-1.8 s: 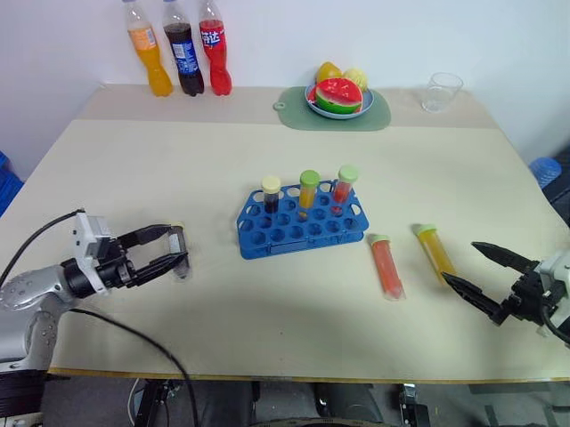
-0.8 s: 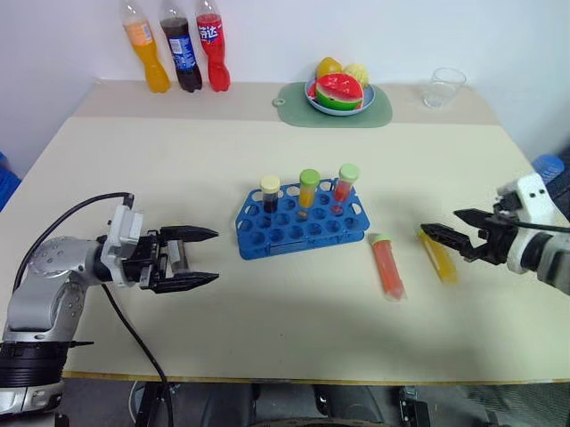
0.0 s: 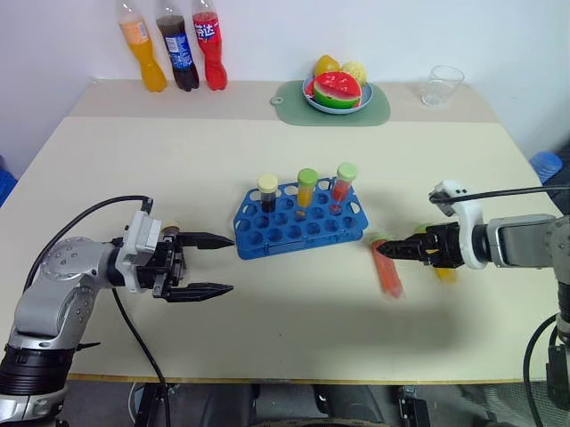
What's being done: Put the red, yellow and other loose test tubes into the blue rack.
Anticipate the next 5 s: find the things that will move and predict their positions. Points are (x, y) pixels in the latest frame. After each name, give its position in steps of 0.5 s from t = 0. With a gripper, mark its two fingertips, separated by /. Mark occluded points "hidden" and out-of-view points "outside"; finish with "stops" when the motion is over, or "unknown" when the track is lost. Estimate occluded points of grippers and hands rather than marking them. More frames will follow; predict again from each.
red test tube with green cap: (387, 266) (387, 266) (367, 248) (348, 230) (337, 202) (343, 197) (346, 198) (349, 209) (347, 212) (349, 213) (352, 213)
left gripper: (235, 243)/(234, 287) (238, 249)/(238, 294) (239, 246)/(240, 290) (240, 244)/(242, 287) (239, 234)/(245, 276) (235, 234)/(240, 275) (231, 234)/(237, 274) (231, 233)/(237, 273) (238, 233)/(243, 273) (245, 235)/(249, 275) (246, 240)/(251, 280)
right gripper: (376, 249)/(401, 242) (353, 259)/(379, 250) (342, 244)/(363, 231) (330, 229)/(347, 212) (322, 196)/(343, 185) (331, 191)/(353, 183) (335, 190)/(355, 184) (325, 201)/(350, 184) (362, 210)/(389, 186) (398, 231)/(426, 214) (417, 242)/(438, 231)

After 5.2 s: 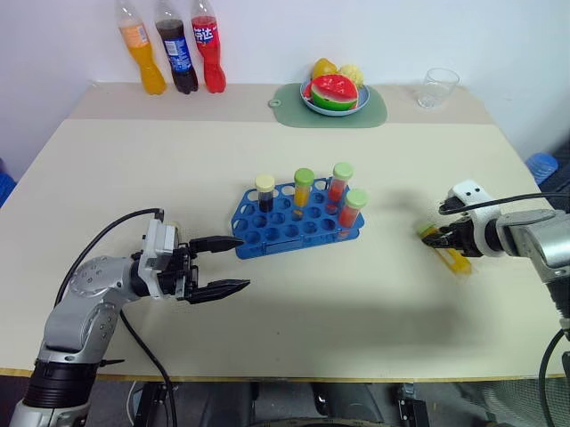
yellow test tube with green cap: (444, 249) (363, 247) (303, 203) (306, 209) (308, 216) (311, 221) (313, 220) stops
dark test tube with cream cap: (178, 252) (178, 252) (178, 252) (178, 252) (178, 252) (179, 251) (180, 250) (181, 248) (200, 235) (229, 214) (258, 193)
left gripper: (246, 242)/(250, 282) (242, 239)/(248, 278) (224, 238)/(231, 273) (214, 224)/(225, 255) (202, 206)/(218, 233) (182, 186)/(206, 198) (179, 205)/(201, 211) (176, 224)/(197, 224) (189, 227)/(207, 222) (224, 202)/(237, 205) (259, 178)/(267, 188)
right gripper: (421, 240)/(438, 230) (343, 246)/(356, 227) (284, 193)/(307, 182) (286, 206)/(310, 188) (285, 221)/(311, 192) (298, 246)/(320, 204) (304, 255)/(319, 209) (310, 265)/(318, 215) (318, 269)/(326, 220) (332, 271)/(347, 229) (345, 272)/(368, 238)

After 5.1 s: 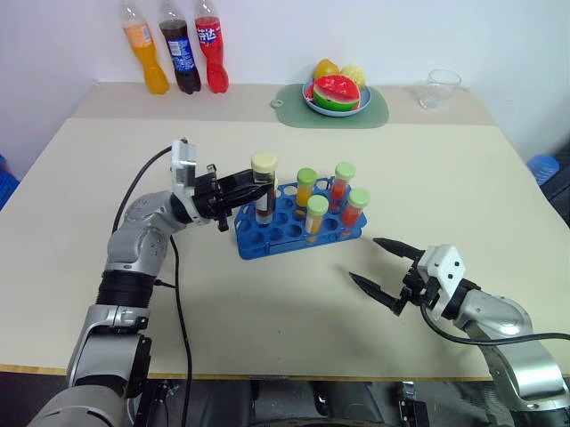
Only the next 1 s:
dark test tube with cream cap: (264, 189) (281, 212) (278, 221)
left gripper: (266, 173)/(273, 185) (284, 200)/(290, 215) (281, 204)/(295, 226)

